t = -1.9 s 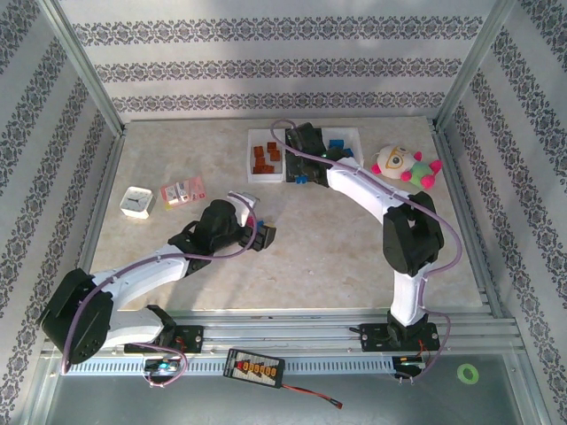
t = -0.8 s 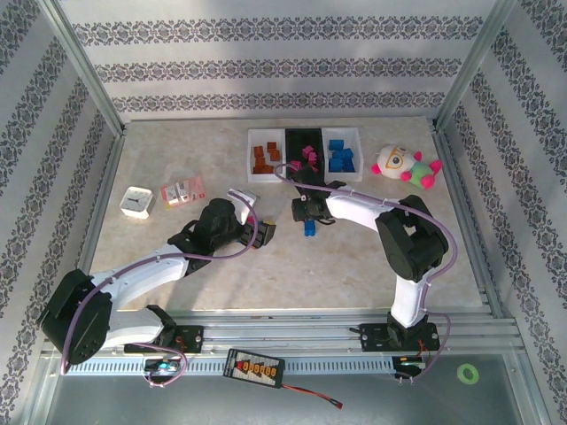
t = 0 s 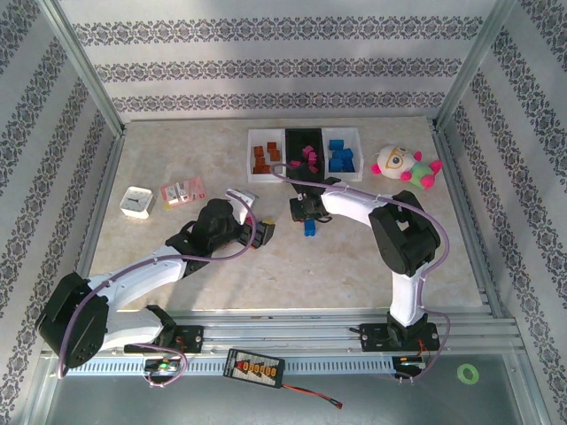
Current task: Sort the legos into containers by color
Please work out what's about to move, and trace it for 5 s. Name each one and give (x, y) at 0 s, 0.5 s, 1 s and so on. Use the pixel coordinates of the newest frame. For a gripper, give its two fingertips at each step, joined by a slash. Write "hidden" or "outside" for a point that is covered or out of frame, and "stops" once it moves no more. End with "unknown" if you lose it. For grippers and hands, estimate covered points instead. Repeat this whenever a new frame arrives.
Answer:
pink lego brick: (303, 219) hidden hidden hidden hidden hidden hidden hidden hidden (300, 155) (300, 155)
robot's left gripper: (245, 208)/(271, 223) (244, 208)/(271, 225) (238, 207)/(266, 223) (214, 209)/(246, 213) (202, 238)/(229, 234) (204, 249)/(228, 244) (208, 243)/(224, 238) (210, 244)/(219, 241) (224, 193)/(233, 191) (249, 156)/(258, 155) (256, 153)/(274, 152)
robot's right gripper: (299, 214)/(308, 212) (297, 189)/(304, 188) (296, 147)/(303, 146) (295, 154)/(316, 151) (286, 188)/(311, 180) (285, 185)/(309, 177) (284, 185)/(308, 177) (284, 185)/(308, 177) (285, 184)/(310, 178) (288, 186)/(312, 180) (292, 188)/(317, 183)

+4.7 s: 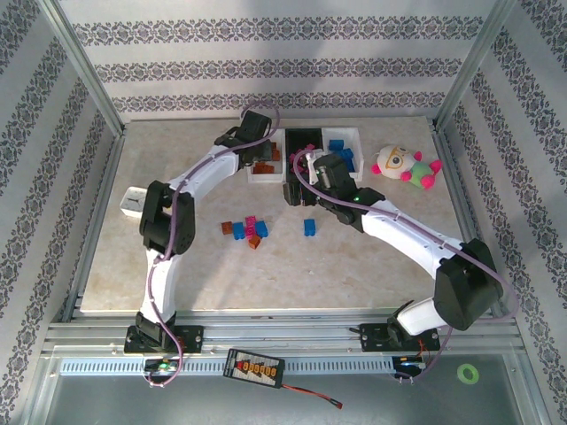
blue lego brick: (309, 228) hidden hidden hidden hidden hidden hidden hidden (333, 151) stops
robot's left gripper: (256, 151)/(264, 151) (251, 153)/(278, 153) (245, 179)/(272, 190) (257, 211)/(277, 236) (262, 210)/(280, 236) (267, 207)/(286, 231) (265, 207)/(285, 230) (241, 214)/(267, 226) (240, 237)/(259, 243) (248, 242)/(260, 246) (254, 240)/(260, 242)
robot's right gripper: (289, 187)/(313, 181) (294, 191)/(319, 185) (299, 219)/(324, 218) (305, 232)/(317, 232) (315, 214)/(323, 214) (337, 156)/(345, 157) (333, 146)/(349, 149) (323, 158)/(348, 159) (319, 194)/(343, 193) (321, 192)/(346, 191) (320, 188)/(345, 187)

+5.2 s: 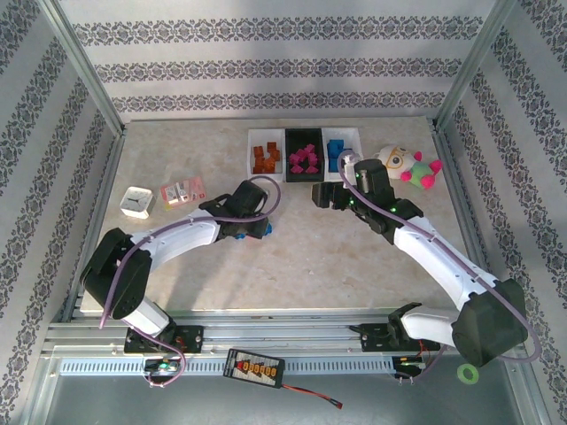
robot's left gripper: (256, 223)/(262, 225) (257, 164)/(263, 165) (264, 146)/(275, 149) (245, 152)/(272, 160) (207, 202)/(238, 209) (198, 216)/(229, 224) (205, 217)/(235, 227) (221, 212)/(248, 225) (248, 202)/(272, 219) (243, 200)/(270, 215) (225, 214)/(254, 216)
robot's right gripper: (315, 189)/(340, 187) (309, 194)/(333, 191) (305, 198)/(328, 195) (291, 216)/(314, 209) (261, 226)/(282, 218) (257, 226)/(271, 221) (266, 223)/(275, 221) (295, 188)/(305, 187) (335, 147)/(344, 149) (337, 147)/(353, 152) (328, 154)/(352, 156)

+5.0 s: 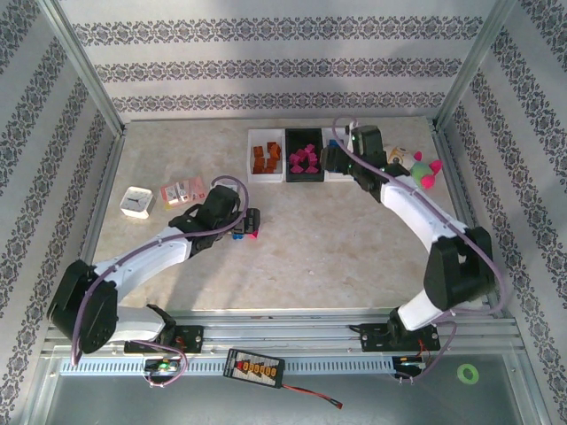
pink lego brick: (253, 232) (253, 232) (256, 235) hidden hidden hidden hidden (305, 165) stops
robot's left gripper: (225, 214)/(254, 216) (239, 225)/(255, 225) (251, 226)/(265, 227) (252, 231)/(268, 234) (259, 238)/(265, 239) (288, 183)/(294, 185) (304, 146)/(312, 148) (287, 143)/(312, 150) (213, 172)/(244, 173) (193, 216)/(223, 220) (200, 223)/(229, 232)
robot's right gripper: (327, 155)/(351, 157) (319, 190)/(343, 188) (318, 190)/(342, 188) (318, 190)/(342, 188) (318, 190)/(343, 188) (332, 187)/(357, 187) (336, 192)/(361, 193) (313, 205)/(338, 201) (263, 226)/(285, 217) (248, 225)/(267, 219) (253, 219)/(263, 217)

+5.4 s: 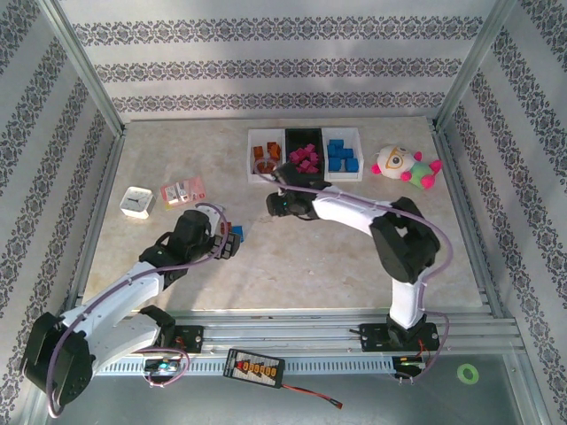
blue lego brick: (237, 234) hidden hidden hidden hidden hidden (346, 147) stops
robot's left gripper: (208, 227)/(235, 237) (215, 230)/(240, 229) (226, 235)/(241, 233) (248, 221)/(256, 220) (298, 172)/(305, 172) (324, 143)/(331, 144) (327, 133)/(345, 138) (284, 151)/(313, 159) (225, 211)/(255, 215) (217, 225)/(232, 225) (225, 223)/(232, 223)
robot's right gripper: (274, 205)/(284, 204) (306, 153)/(317, 153) (297, 145)/(317, 145) (323, 159)/(346, 159) (354, 179)/(378, 183) (369, 183)/(393, 190) (371, 186)/(396, 193) (340, 195)/(365, 196) (317, 200)/(341, 197) stops

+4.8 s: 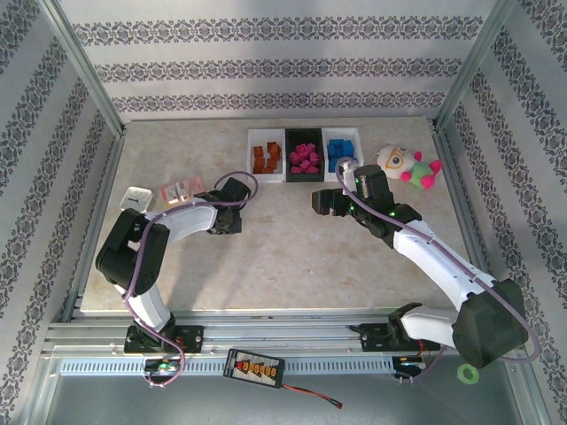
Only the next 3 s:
robot's left gripper: (221, 226)/(229, 226) (247, 187)/(254, 187) (271, 150)/(278, 151) (251, 152)/(280, 156) (191, 185)/(223, 191) (167, 202)/(198, 204) (163, 201)/(193, 200)
robot's right gripper: (315, 196)/(339, 194) (318, 194)/(342, 191) (321, 192)/(346, 190) (340, 190)/(368, 191) (362, 189)/(395, 188) (372, 192)/(404, 194) (371, 192)/(401, 194)

